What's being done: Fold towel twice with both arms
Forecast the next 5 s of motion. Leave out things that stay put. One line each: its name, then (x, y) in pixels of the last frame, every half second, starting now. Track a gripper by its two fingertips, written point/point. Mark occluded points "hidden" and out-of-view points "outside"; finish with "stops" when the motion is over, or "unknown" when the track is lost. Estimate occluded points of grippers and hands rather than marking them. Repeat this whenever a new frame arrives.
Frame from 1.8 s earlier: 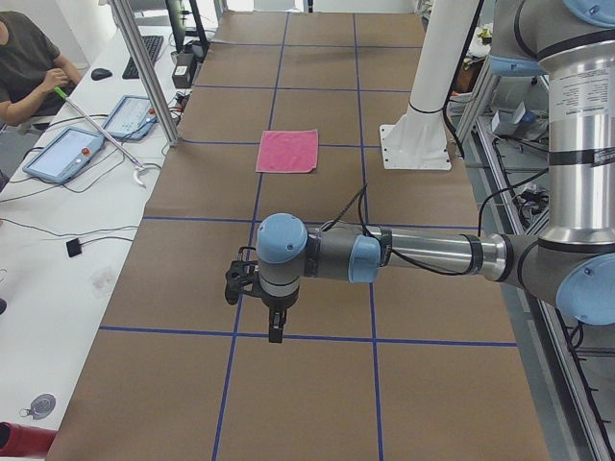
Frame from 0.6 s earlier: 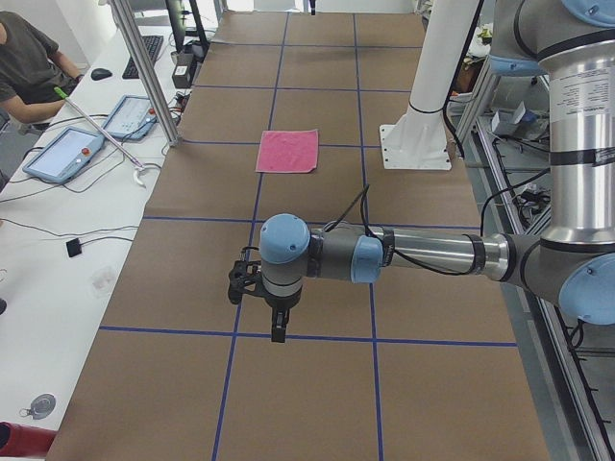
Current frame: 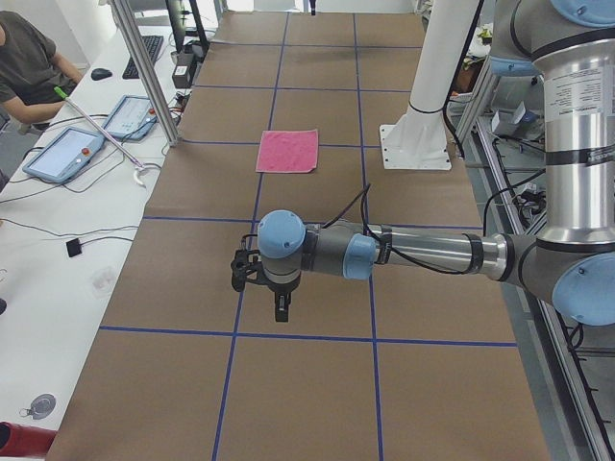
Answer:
robot's left gripper: (282, 301)/(283, 268) (293, 257)/(289, 229) (299, 209)/(290, 186) (313, 183)/(302, 163) (315, 177)/(305, 158) stops
robot's right gripper: (315, 19)/(315, 13) (312, 22)/(311, 17) (311, 27)/(311, 22) (306, 42)/(308, 37) (301, 68)/(307, 65) (311, 101)/(319, 97) (313, 123)/(323, 118) (312, 131)/(321, 126) (312, 134)/(318, 131) stops

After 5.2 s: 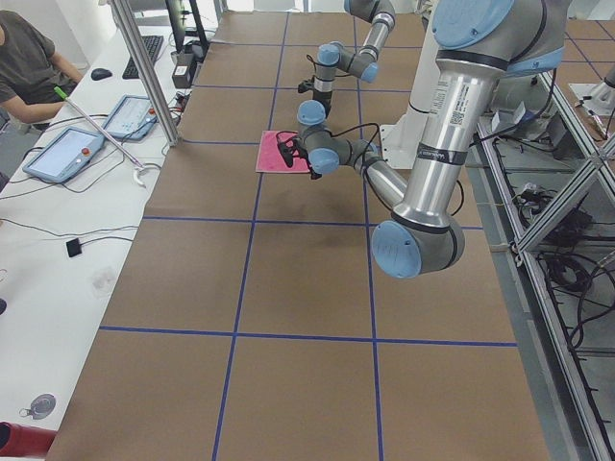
pink and grey towel: (287, 151) (287, 151) (288, 150) (292, 148) (294, 146) (295, 145) stops
robot's left gripper: (313, 178)/(303, 159) (312, 178)/(302, 159) (311, 179)/(301, 160) (313, 176)/(303, 158) (323, 167)/(312, 150) (329, 170)/(321, 157) (327, 168)/(322, 160) (326, 167)/(322, 161) (324, 162)/(324, 162) (324, 159)/(324, 159) (326, 154)/(326, 154)
robot's right gripper: (315, 134)/(319, 131) (317, 134)/(320, 133) (319, 131)/(319, 131) (321, 125)/(321, 125) (324, 123)/(324, 123) (325, 123)/(325, 123) (325, 123)/(325, 123) (325, 123)/(325, 123) (325, 123)/(325, 123) (327, 122)/(327, 122) (332, 120)/(332, 120)

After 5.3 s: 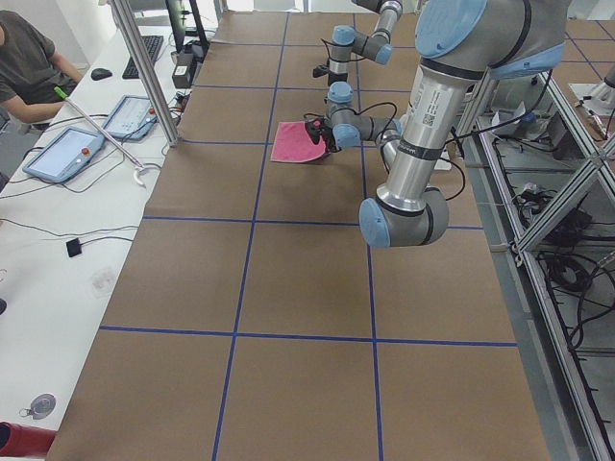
pink and grey towel: (301, 141) (295, 141) (291, 141) (289, 141) (287, 142) stops
robot's left gripper: (327, 151)/(327, 151) (312, 142)/(312, 142) (292, 141)/(292, 141) (284, 147)/(284, 147) (280, 150)/(280, 150) (277, 149)/(277, 149) (276, 150)/(276, 150) (275, 152)/(275, 152) stops
robot's right gripper: (332, 119)/(332, 119) (321, 113)/(321, 113) (309, 114)/(309, 114) (297, 119)/(297, 119) (288, 120)/(288, 120) (285, 118)/(285, 118) stops

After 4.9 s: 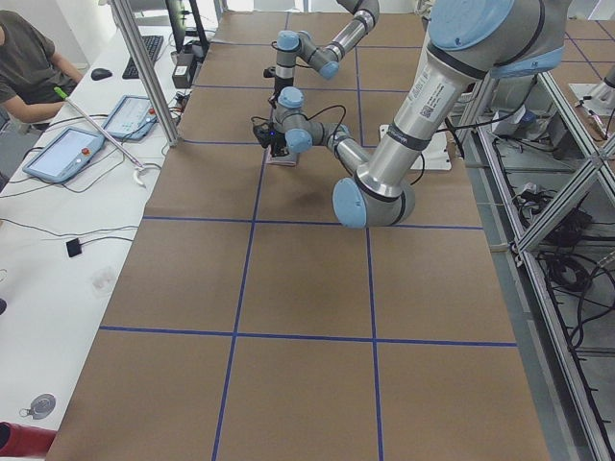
robot's left gripper: (274, 156)/(273, 155) (277, 161)/(269, 149) (277, 159)/(268, 145) (275, 156)/(267, 142) (272, 154)/(263, 140) (271, 153)/(262, 138) stops
robot's right gripper: (281, 121)/(281, 121) (277, 119)/(280, 119) (274, 118)/(282, 117) (286, 119)/(293, 118) (290, 123)/(298, 123) (293, 126)/(301, 126) (295, 128)/(303, 127) (296, 128)/(304, 127) (299, 128)/(302, 128) (301, 126)/(301, 126) (312, 122)/(312, 122)

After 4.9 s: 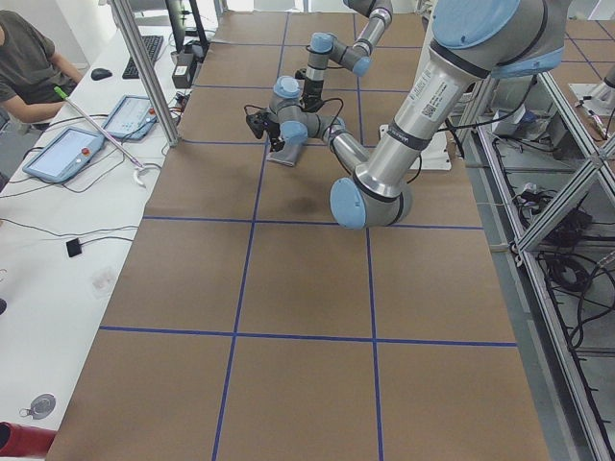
pink and grey towel: (290, 144) (306, 143) (317, 142) (317, 143) (317, 143) (317, 143) (317, 143) (316, 143) (315, 143) (314, 143) (308, 144)
robot's left gripper: (271, 151)/(261, 135) (273, 147)/(263, 130) (276, 144)/(265, 127) (287, 150)/(277, 133) (302, 154)/(295, 140) (306, 156)/(302, 146) (308, 161)/(304, 153) (307, 162)/(304, 155) (305, 159)/(305, 159) (300, 155)/(300, 155) (287, 149)/(287, 149)
robot's right gripper: (306, 124)/(306, 124) (334, 124)/(335, 124) (341, 125)/(348, 124) (310, 108)/(328, 106) (290, 95)/(307, 93) stops

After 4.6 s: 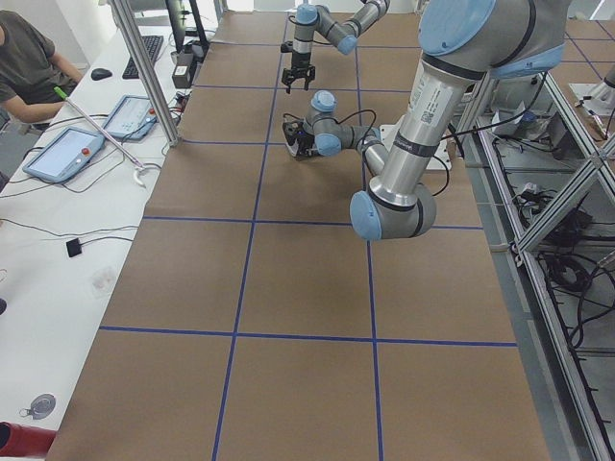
pink and grey towel: (313, 143) (307, 145) (301, 146) stops
robot's left gripper: (298, 154)/(298, 154) (283, 148)/(283, 148) (271, 146)/(270, 143) (278, 152)/(273, 133) (303, 160)/(295, 140) (319, 157)/(311, 139) (327, 157)/(319, 140) (325, 157)/(319, 143) (325, 157)/(319, 146) stops

